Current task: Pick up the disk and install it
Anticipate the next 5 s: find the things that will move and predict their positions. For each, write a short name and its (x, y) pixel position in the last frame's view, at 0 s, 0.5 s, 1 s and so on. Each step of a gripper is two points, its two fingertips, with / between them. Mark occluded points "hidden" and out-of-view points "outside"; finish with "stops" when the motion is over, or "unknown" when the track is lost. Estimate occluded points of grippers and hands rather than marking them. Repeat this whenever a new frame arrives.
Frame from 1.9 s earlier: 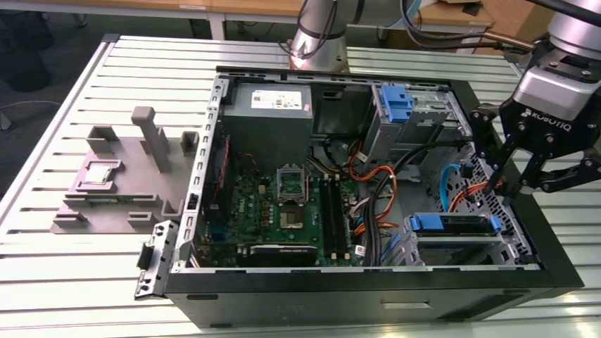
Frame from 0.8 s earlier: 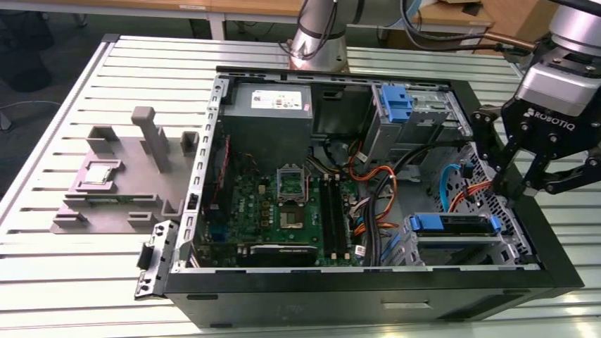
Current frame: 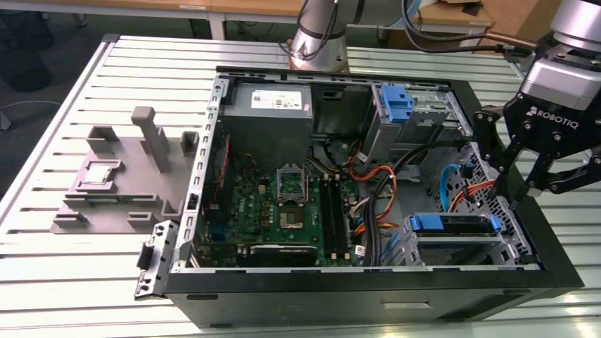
gripper: (497, 195)/(515, 204) (498, 194)/(516, 203) (498, 194)/(517, 203) (498, 193)/(517, 202) (496, 191)/(515, 199) (496, 190)/(514, 198) (496, 189)/(514, 197) (495, 186)/(513, 194) stops

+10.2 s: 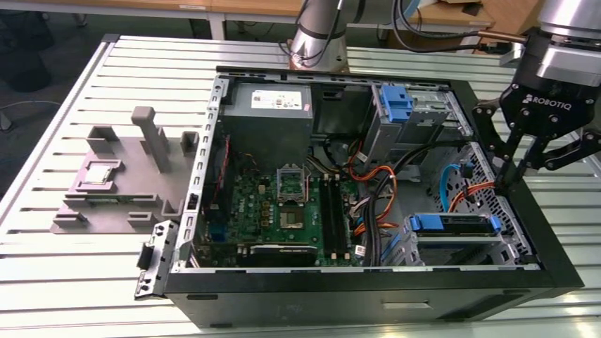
gripper: (498, 183)/(516, 189) (502, 184)/(513, 187) (505, 184)/(511, 186) (505, 184)/(511, 186) (507, 182)/(513, 184) (505, 182)/(511, 184) (501, 182)/(507, 184) (501, 180)/(507, 182) (498, 182)/(504, 184) (498, 187)/(504, 189) (498, 189)/(504, 191)

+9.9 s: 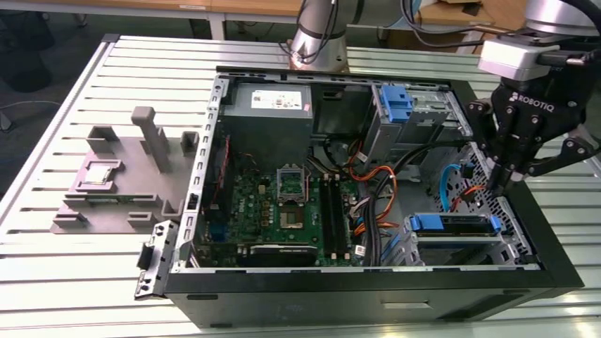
gripper: (497, 188)/(502, 191) (494, 189)/(499, 192) (493, 190)/(497, 193) (488, 185)/(492, 188) (486, 182)/(490, 185) (486, 181)/(490, 185) (485, 182)/(489, 186) (483, 182)/(487, 186) (481, 182)/(485, 185) (482, 186)/(486, 190) (483, 192)/(487, 196)

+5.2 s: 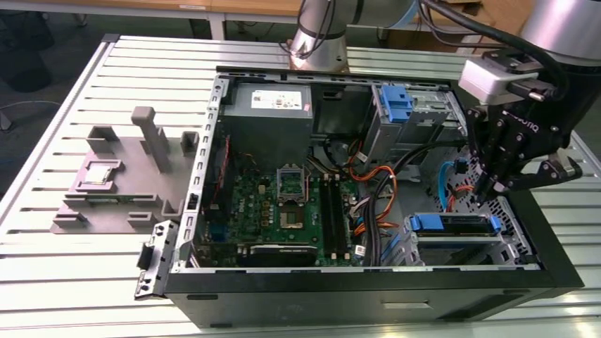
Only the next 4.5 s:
gripper: (483, 194)/(487, 197) (482, 197)/(486, 201) (480, 198)/(484, 202) (478, 200)/(481, 204) (477, 201)/(480, 204) (475, 201)/(478, 205) stops

